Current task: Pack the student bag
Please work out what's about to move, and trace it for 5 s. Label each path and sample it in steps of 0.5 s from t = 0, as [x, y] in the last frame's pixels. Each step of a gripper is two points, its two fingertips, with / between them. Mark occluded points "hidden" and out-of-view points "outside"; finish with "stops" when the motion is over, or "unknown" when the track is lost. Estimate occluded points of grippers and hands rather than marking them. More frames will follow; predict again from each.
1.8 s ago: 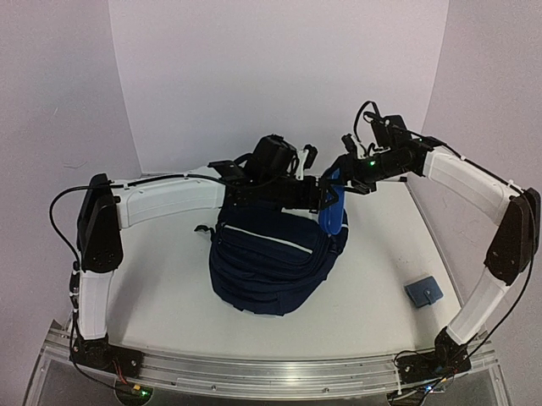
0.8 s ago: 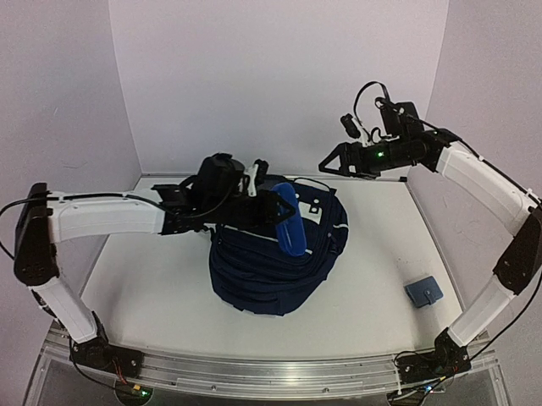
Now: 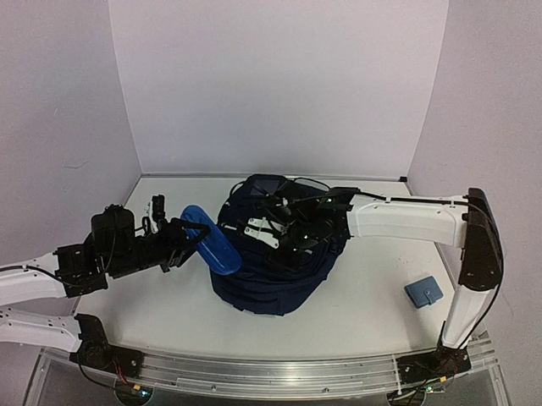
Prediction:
blue pencil case: [211, 240] [221, 251] [235, 258] [268, 240] [265, 237] [261, 239] hidden [279, 231] hidden hidden hidden
navy backpack: [275, 244] [275, 244] [275, 245] [273, 245] [271, 245] [270, 245] [271, 245] [278, 242] [287, 244] [293, 244] [293, 244]
robot's left gripper: [203, 239]/[208, 229] [199, 252]/[204, 243] [228, 260]/[233, 251] [260, 236]/[262, 226] [250, 232]/[254, 214] [241, 246]/[250, 227] [252, 233]/[257, 224] [245, 240]/[260, 219] [205, 226]/[228, 212] [229, 221]/[247, 219] [232, 218]/[242, 227]
robot's right gripper: [268, 265]/[275, 246] [272, 246]/[272, 245] [265, 215]/[266, 215] [260, 215]/[260, 215] [256, 220]/[257, 219] [255, 221]/[256, 220] [258, 222]/[258, 222] [276, 221]/[276, 220] [306, 230]/[306, 229] [302, 245]/[307, 227] [290, 251]/[293, 242]

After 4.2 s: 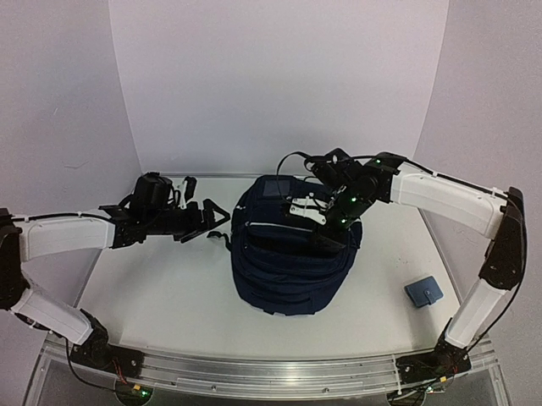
navy backpack: [293, 244] [293, 244] [293, 244] [293, 244] [293, 245] [294, 246] [295, 246] [295, 246] [288, 251] [286, 251] [282, 242]
robot's left gripper: [208, 227]/[229, 216] [230, 218]/[243, 222] [235, 225]/[241, 235] [242, 231]/[244, 237] [240, 244]/[240, 245] [259, 273]/[260, 274] [254, 268]/[255, 269] [253, 270]/[254, 271] [263, 288]/[264, 289] [274, 282]/[275, 283] [262, 265]/[263, 265]
robot's right gripper: [313, 246]/[315, 236] [292, 238]/[297, 224] [290, 254]/[293, 245] [290, 255]/[293, 246] [290, 255]/[294, 246] [290, 257]/[296, 248] [329, 229]/[343, 222] [330, 260]/[341, 257] [321, 256]/[328, 261] [330, 236]/[338, 244] [336, 250]/[346, 255]

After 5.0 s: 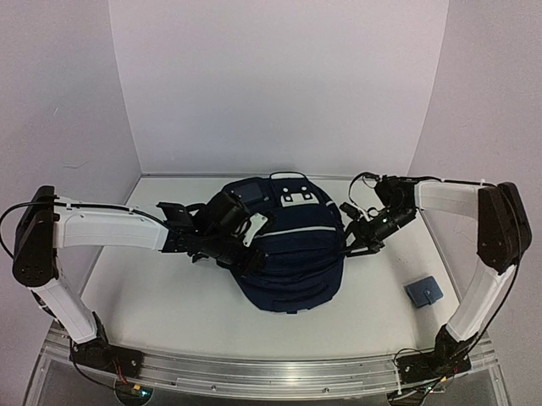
navy backpack: [282, 242] [274, 242] [269, 243] [269, 243] [269, 243] [269, 243] [269, 243] [268, 243] [268, 243] [266, 243] [263, 246]
robot's left gripper: [262, 265]/[263, 265] [272, 268]/[273, 268] [302, 265]/[303, 266] [307, 264]/[312, 269] [304, 263]/[317, 274] [254, 222]/[277, 232] [239, 224]/[258, 237] [263, 243]/[269, 262] [283, 246]/[284, 252] [276, 249]/[276, 250] [267, 253]/[268, 255]
robot's right gripper: [336, 250]/[346, 255] [317, 265]/[321, 267] [307, 267]/[313, 270] [327, 237]/[334, 241] [322, 254]/[329, 254] [308, 262]/[314, 257] [307, 265]/[309, 263] [309, 263]/[309, 263] [311, 260]/[311, 260] [324, 250]/[324, 250] [318, 244]/[318, 244]

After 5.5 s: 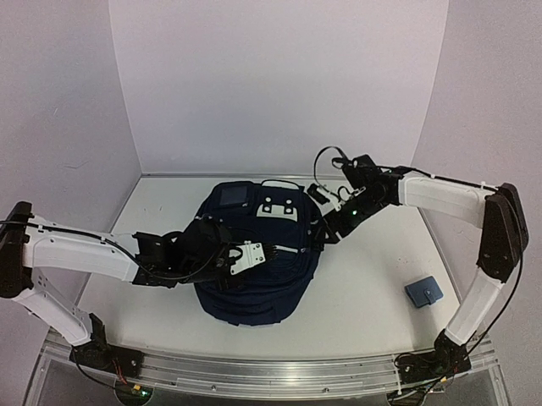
blue snap wallet: [423, 292] [423, 292] [423, 292] [423, 292] [423, 292] [423, 292] [423, 292] [423, 293] [383, 299] [368, 297] [368, 297]
robot's left gripper: [250, 256]/[254, 270] [223, 249]/[248, 267] [219, 279]/[250, 287] [191, 243]/[217, 233] [212, 193]/[237, 186] [189, 219]/[217, 216] [190, 236]/[220, 237] [190, 236]/[220, 238] [193, 237]/[223, 238] [239, 229]/[267, 243] [260, 239]/[272, 247]
robot's right gripper: [312, 240]/[326, 230] [284, 177]/[304, 171] [279, 196]/[296, 191] [311, 228]/[323, 226] [299, 294]/[307, 284] [304, 237]/[318, 227] [403, 273]/[418, 257] [425, 300]/[433, 284] [371, 298]/[379, 284] [328, 248]/[339, 244] [312, 248]/[322, 250]

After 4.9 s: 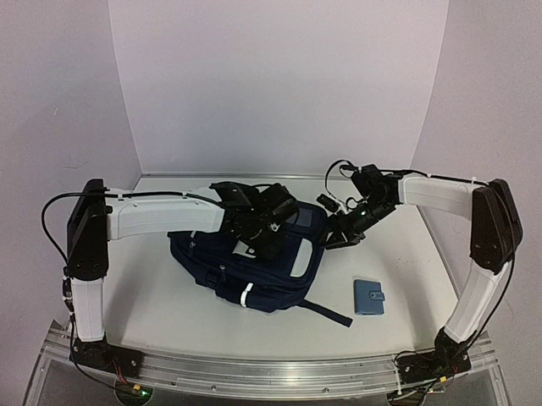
navy backpack: [251, 246] [250, 246] [248, 245] [244, 240] [252, 233] stops
blue snap wallet: [368, 297] [368, 297] [368, 297] [368, 297] [368, 297] [368, 297] [368, 297] [369, 299] [363, 289] [357, 279] [340, 225]
robot's left gripper: [260, 239]/[275, 249] [263, 241]/[264, 241] [221, 216]/[221, 216] [214, 219]/[214, 219] [215, 210]/[232, 211] [201, 215]/[226, 217] [217, 218]/[245, 226] [217, 218]/[247, 227] [217, 217]/[247, 225] [218, 208]/[250, 216] [230, 205]/[260, 212]
robot's right gripper: [315, 246]/[325, 248] [304, 254]/[313, 255] [308, 257]/[309, 257] [309, 244]/[309, 244] [316, 235]/[322, 235] [338, 250]/[351, 243] [361, 286]/[371, 272] [364, 299]/[372, 282] [368, 294]/[368, 292] [367, 265]/[367, 265] [365, 215]/[365, 215]

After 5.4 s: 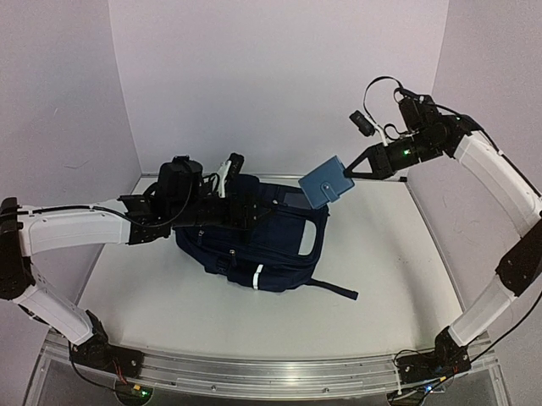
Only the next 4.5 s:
blue snap wallet: [326, 182] [306, 172] [298, 165] [295, 166] [296, 170] [299, 174] [299, 177] [300, 179] [295, 181] [291, 183]
robot's left gripper: [254, 209]/[277, 209] [282, 193]/[292, 189] [282, 186]/[283, 183] [276, 186]/[276, 186] [274, 188]/[274, 188] [283, 190]/[283, 190] [279, 199]/[290, 195] [274, 203]/[282, 202] [294, 205]/[295, 202] [295, 199]/[295, 197]
robot's right gripper: [345, 174]/[345, 174] [325, 162]/[325, 162] [319, 163]/[319, 163] [323, 154]/[329, 159] [324, 164]/[334, 166] [303, 186]/[312, 185] [305, 188]/[306, 188] [302, 191]/[303, 192] [296, 197]/[296, 199] [293, 193]/[293, 198]

